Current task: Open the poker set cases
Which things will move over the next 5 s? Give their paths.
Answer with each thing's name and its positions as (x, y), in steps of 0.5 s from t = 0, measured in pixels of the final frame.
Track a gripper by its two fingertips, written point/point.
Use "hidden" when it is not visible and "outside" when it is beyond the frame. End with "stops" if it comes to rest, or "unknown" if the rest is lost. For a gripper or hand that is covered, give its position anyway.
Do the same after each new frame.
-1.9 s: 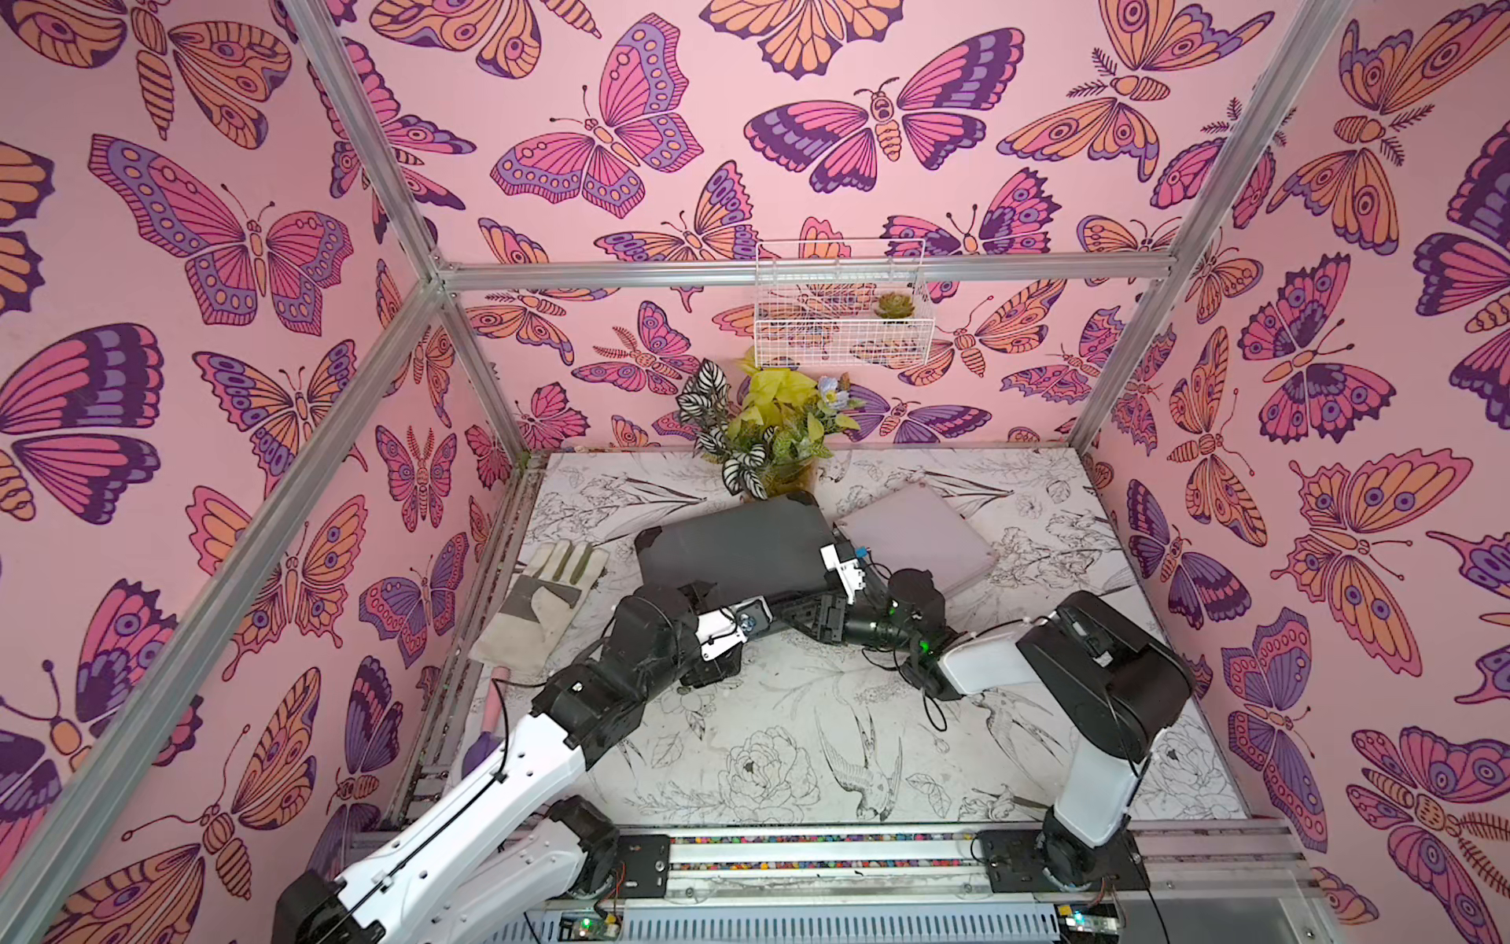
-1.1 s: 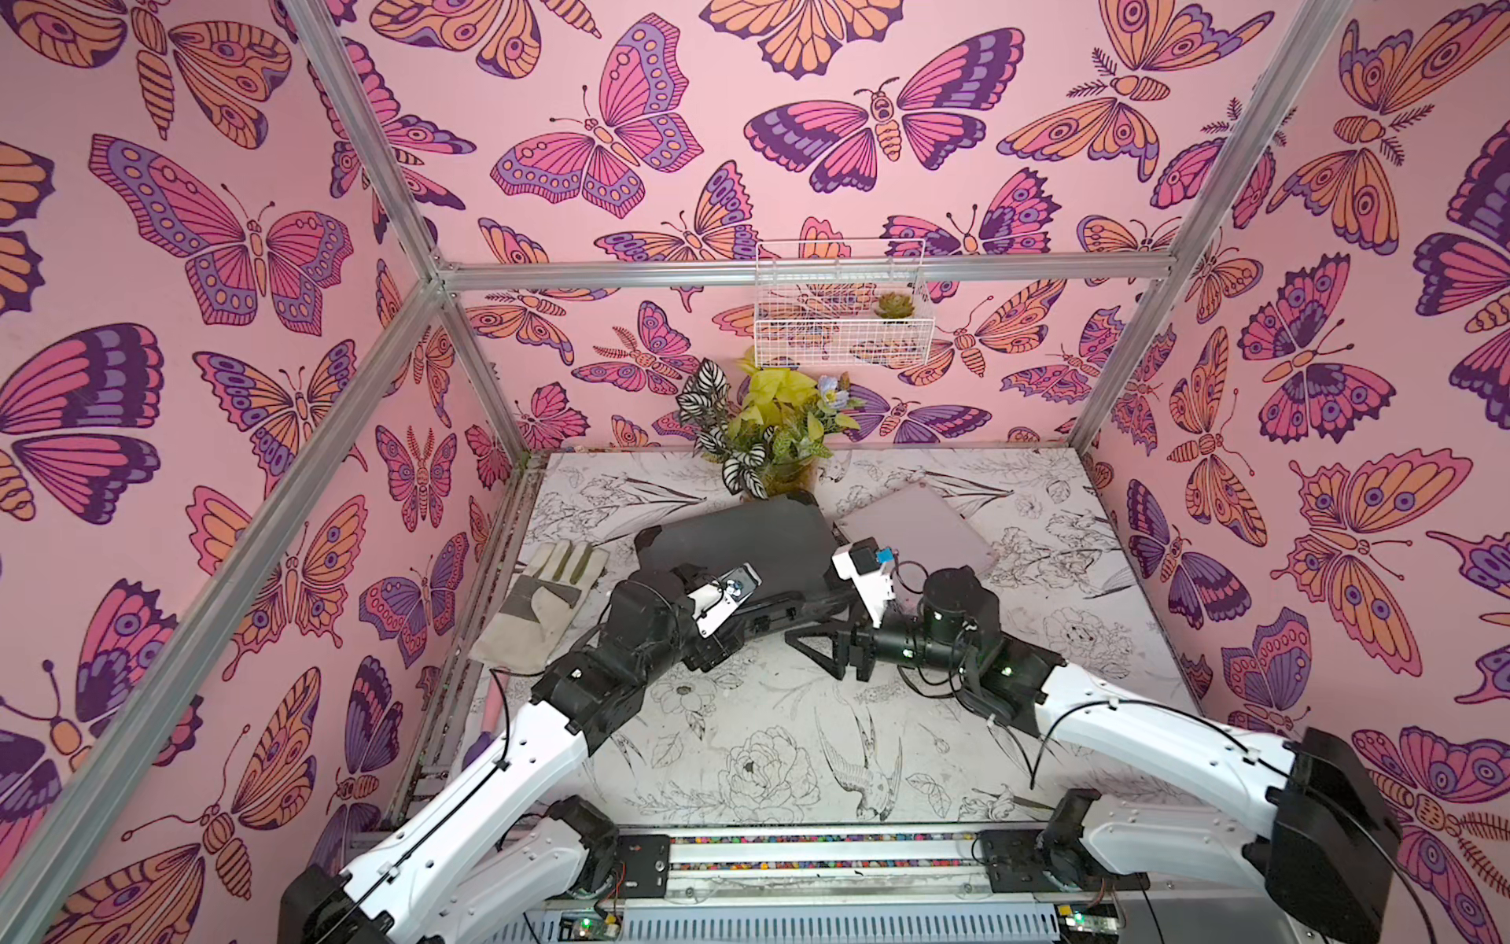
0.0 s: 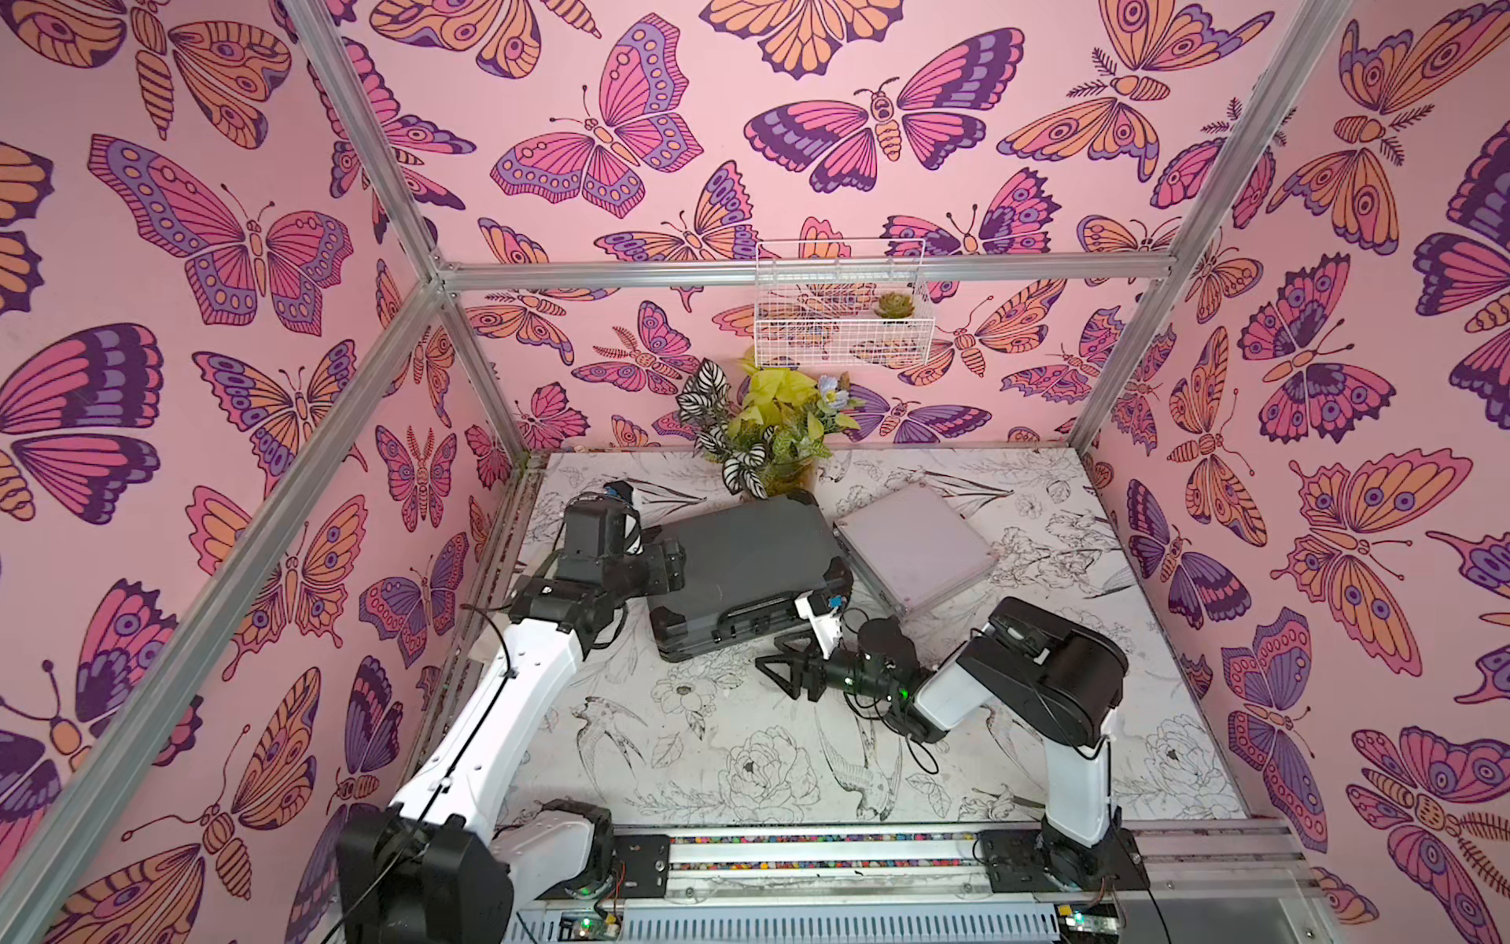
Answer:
robot's left gripper: (636, 560)/(683, 553) (647, 587)/(682, 566) (647, 599)/(679, 577) stops

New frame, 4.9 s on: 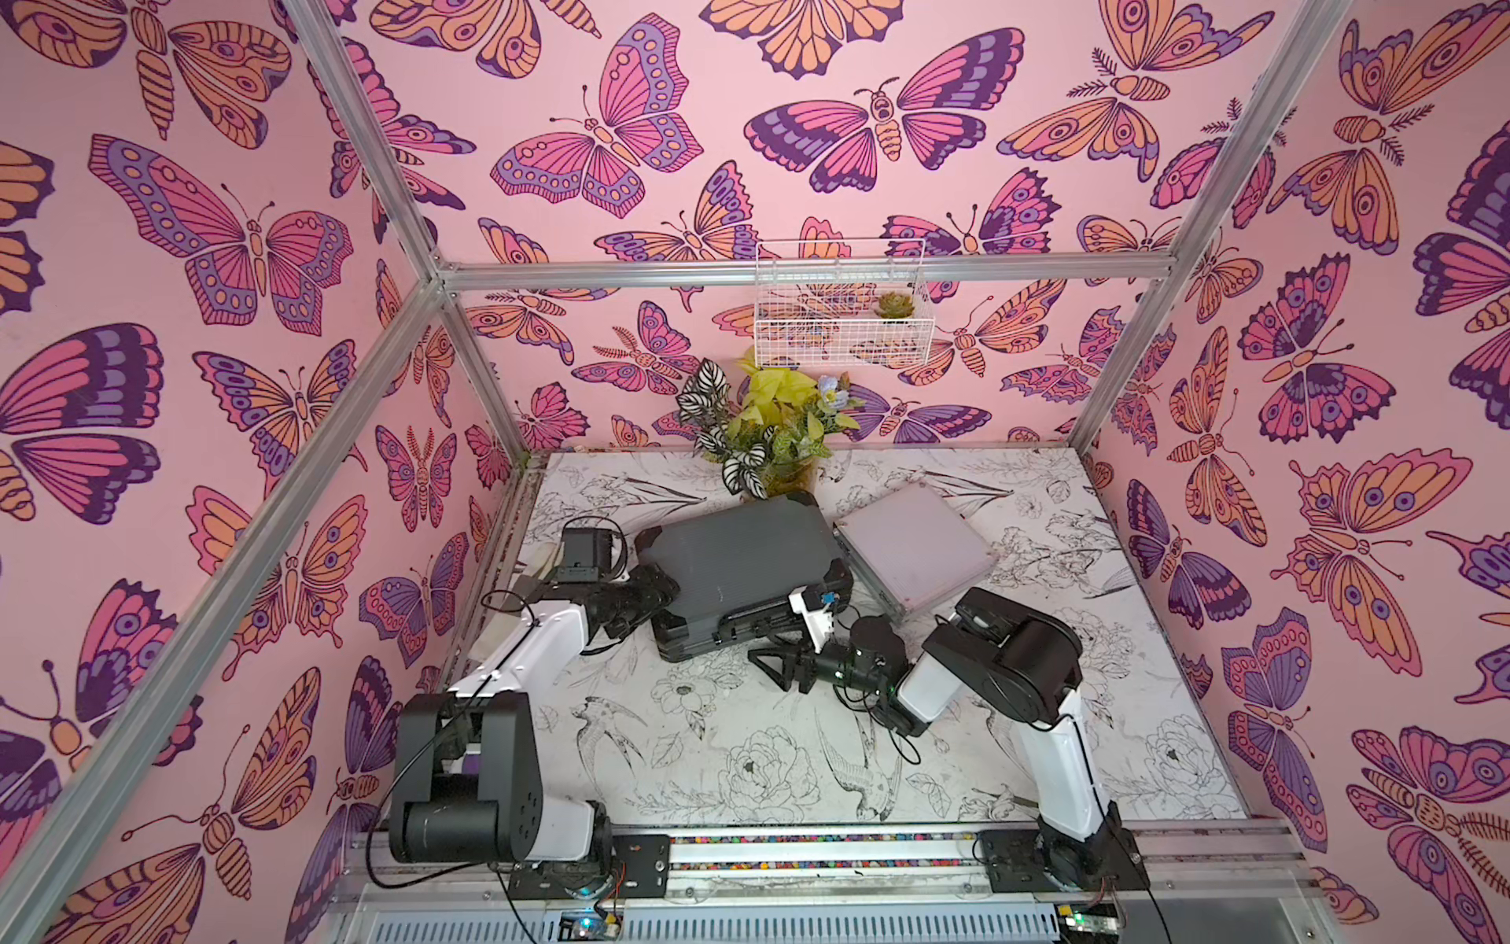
robot's right gripper: (749, 657)/(765, 636) (750, 660)/(763, 641) (753, 654)/(765, 635) (753, 651)/(765, 631) (751, 653)/(763, 634) (749, 656)/(761, 635) (749, 649)/(762, 628) (751, 645)/(764, 623) (756, 646)/(768, 623) (773, 627)/(786, 610) (822, 546)/(851, 546)

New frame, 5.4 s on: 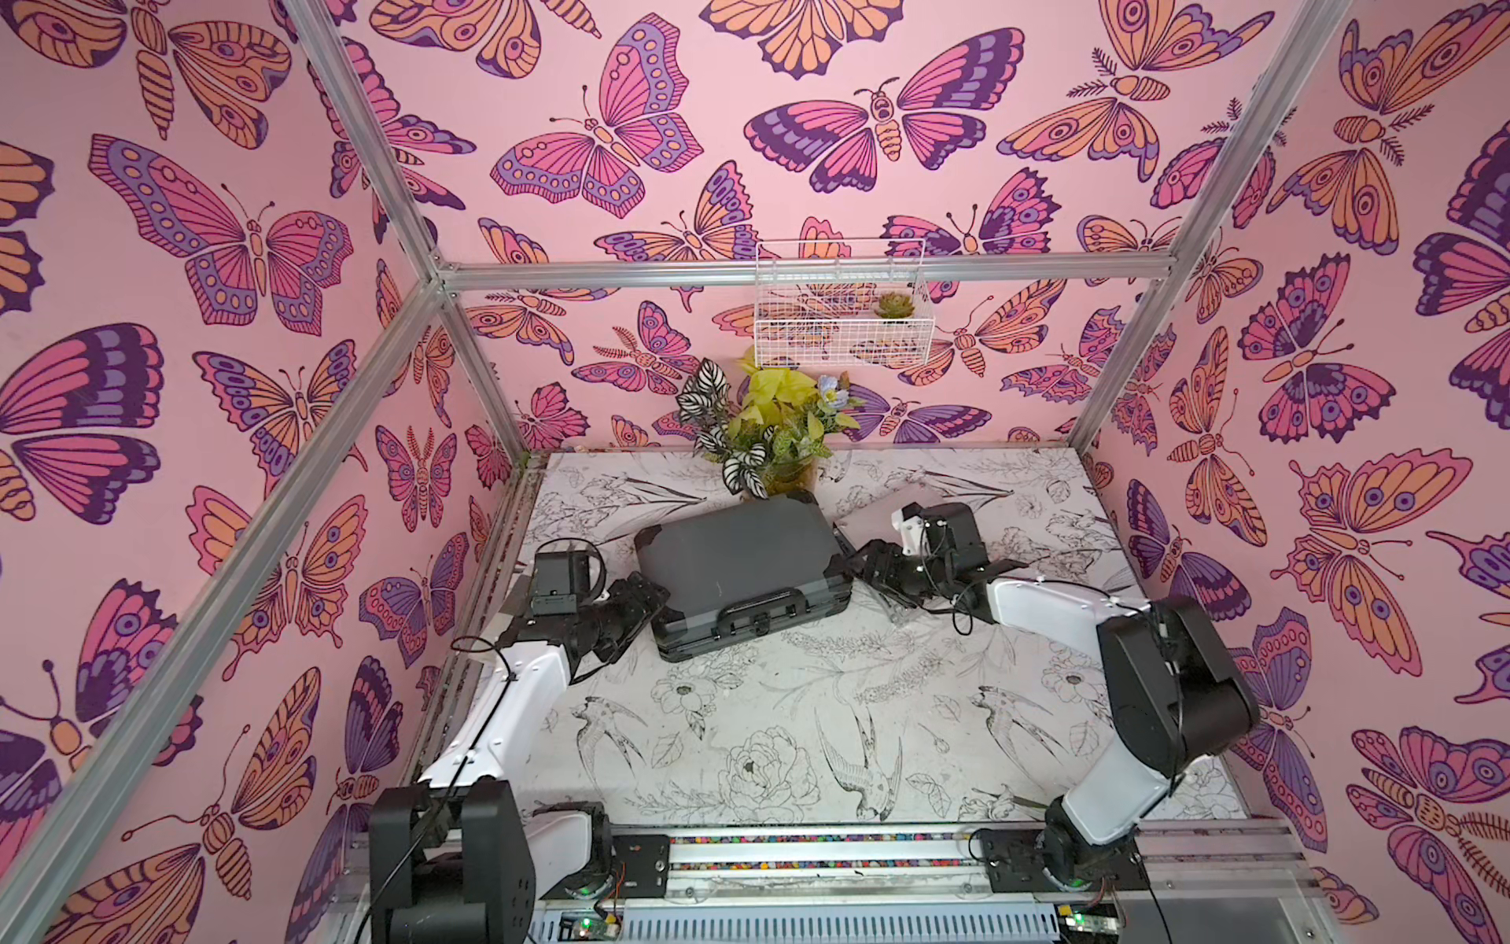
robot's left gripper: (637, 628)/(666, 593) (649, 629)/(674, 591) (649, 615)/(670, 575) (625, 566)/(647, 528) (598, 570)/(628, 535) (592, 578)/(625, 543) (623, 617)/(646, 576) (638, 604)/(657, 564) (646, 599)/(664, 560) (628, 605)/(648, 566) (628, 636)/(647, 596)
robot's right gripper: (842, 564)/(870, 582) (828, 555)/(848, 578) (831, 547)/(846, 572) (828, 516)/(840, 539) (817, 474)/(824, 493) (809, 440)/(813, 456) (828, 504)/(854, 518) (809, 538)/(839, 550) (794, 534)/(824, 545) (784, 558)/(813, 568) (792, 587)/(822, 598)

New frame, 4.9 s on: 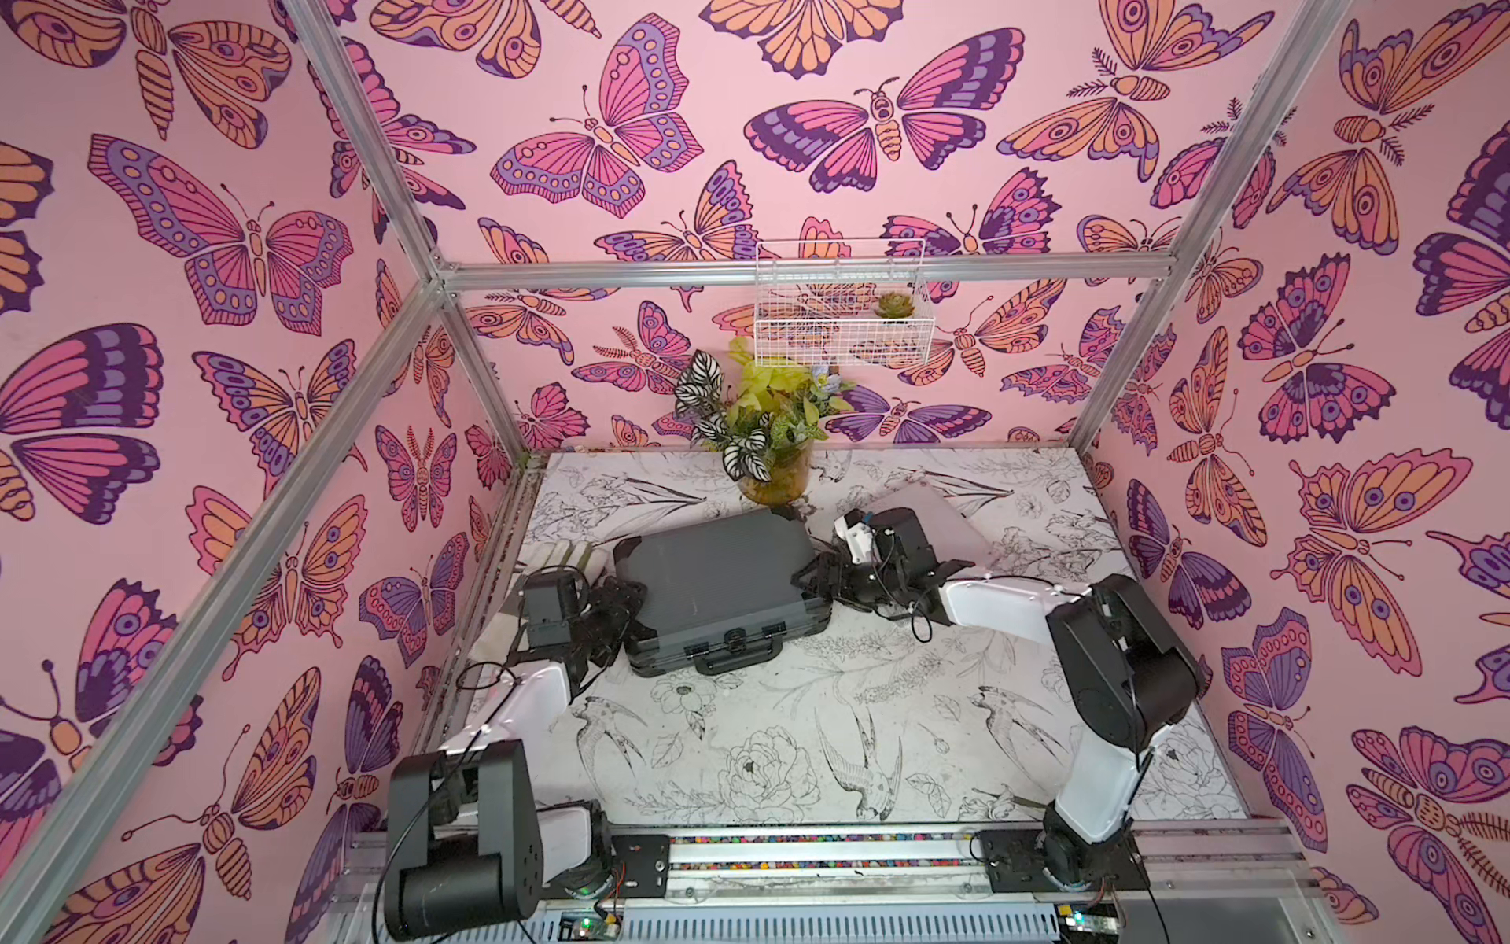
dark grey poker case: (722, 590) (720, 592) (720, 595) (717, 578) (709, 559) (703, 544) stops
robot's left gripper: (627, 629)/(646, 589) (630, 647)/(652, 605) (619, 605)/(640, 561) (609, 553)/(625, 508) (592, 531)/(609, 489) (580, 534)/(604, 494) (582, 545)/(608, 507) (596, 547)/(625, 515) (727, 548)/(769, 537) (806, 550)/(845, 539) (836, 565)/(874, 553)
robot's right gripper: (791, 581)/(820, 592) (790, 595)/(820, 606) (773, 573)/(799, 583) (748, 511)/(767, 519) (746, 467)/(769, 479) (740, 438)/(762, 447) (740, 435)/(761, 446) (763, 433)/(786, 441) (948, 472)/(980, 494) (953, 513)/(990, 534) (954, 519)/(985, 540)

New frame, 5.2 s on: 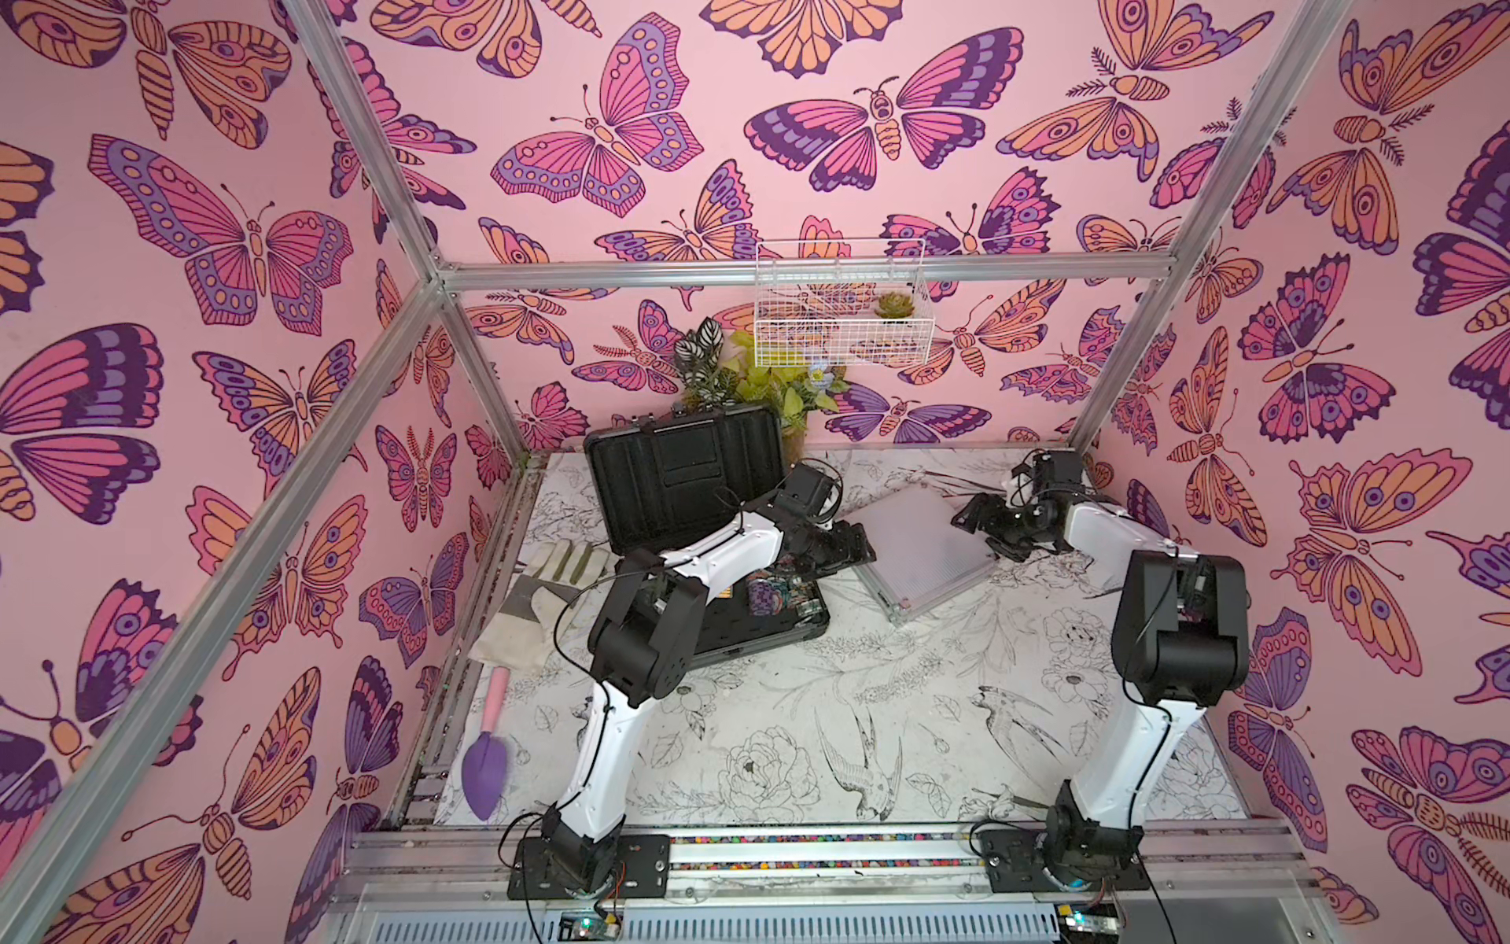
small silver poker case: (913, 552) (909, 554) (914, 561) (924, 574) stops
robot's left gripper: (841, 571)/(878, 558) (851, 569)/(882, 557) (855, 571)/(880, 560) (869, 559)/(899, 548) (836, 527)/(870, 517) (861, 598)/(900, 597) (868, 618)/(906, 617) stops
robot's right gripper: (952, 520)/(982, 541) (950, 541)/(975, 559) (960, 558)/(978, 574) (960, 608)/(983, 632) (988, 560)/(1022, 587) (972, 514)/(1002, 529) (975, 516)/(1002, 531) (970, 521)/(993, 534) stops

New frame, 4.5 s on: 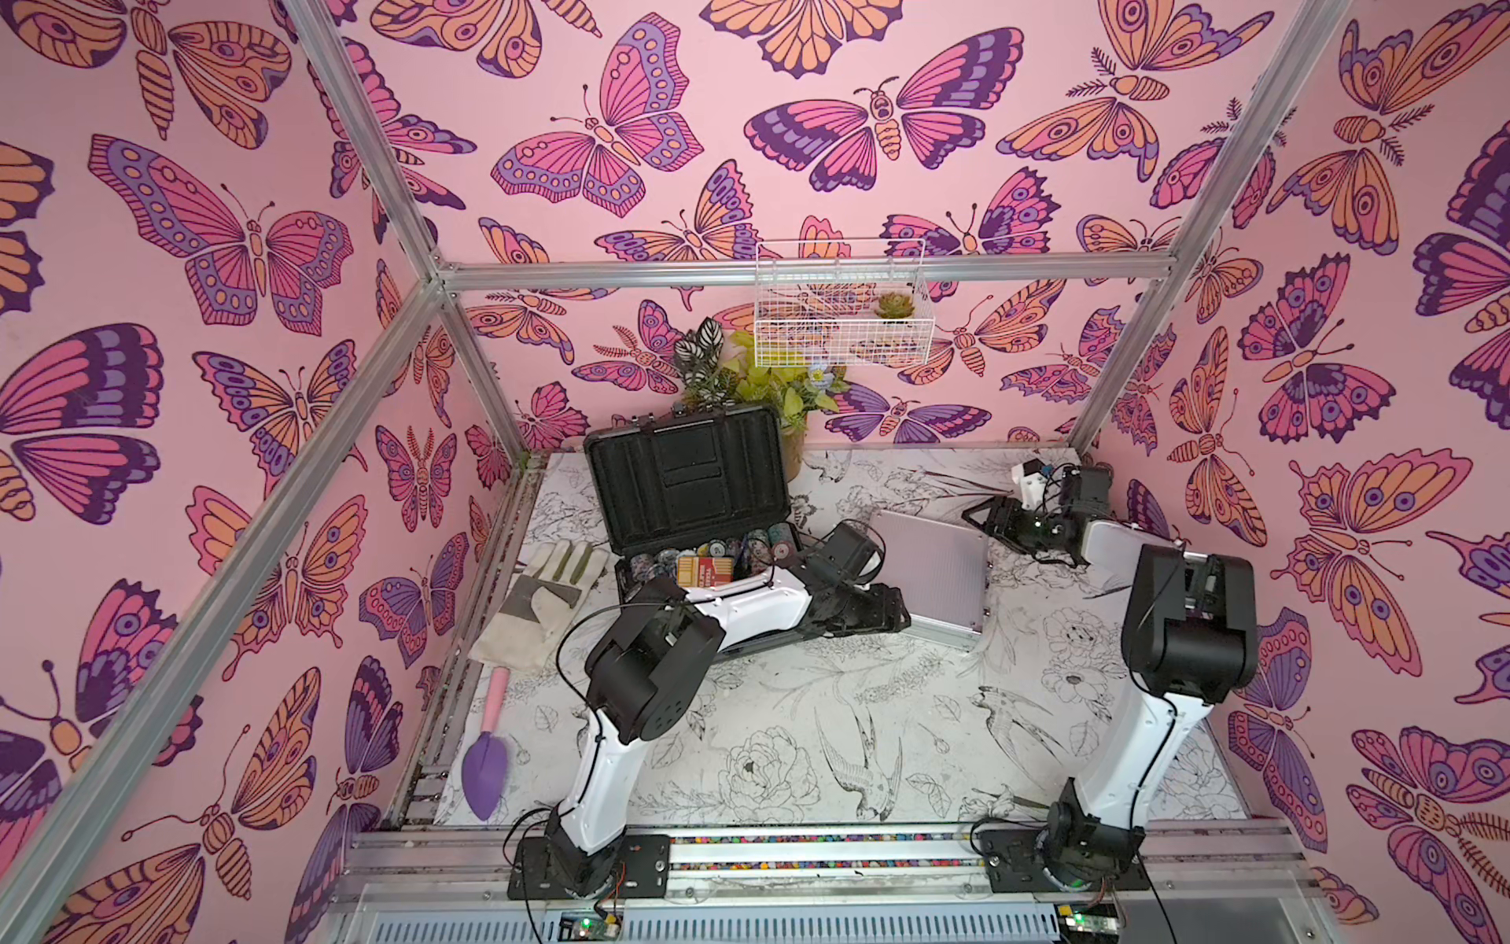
robot's left gripper: (875, 626)/(911, 622) (875, 626)/(912, 621) (872, 624)/(908, 618) (871, 623)/(906, 617) (870, 622)/(905, 617) (865, 619)/(899, 613) (869, 596)/(903, 589) (874, 574)/(907, 566) (862, 554)/(898, 547) (846, 564)/(881, 563) (847, 570)/(881, 571)
robot's right gripper: (963, 514)/(982, 526) (961, 515)/(983, 528) (948, 518)/(981, 528) (931, 497)/(968, 506) (921, 514)/(954, 524) (937, 535)/(966, 545) (960, 574)/(989, 592) (957, 597)/(988, 620) (967, 594)/(1015, 621) (895, 652)/(917, 635) (906, 666)/(915, 647)

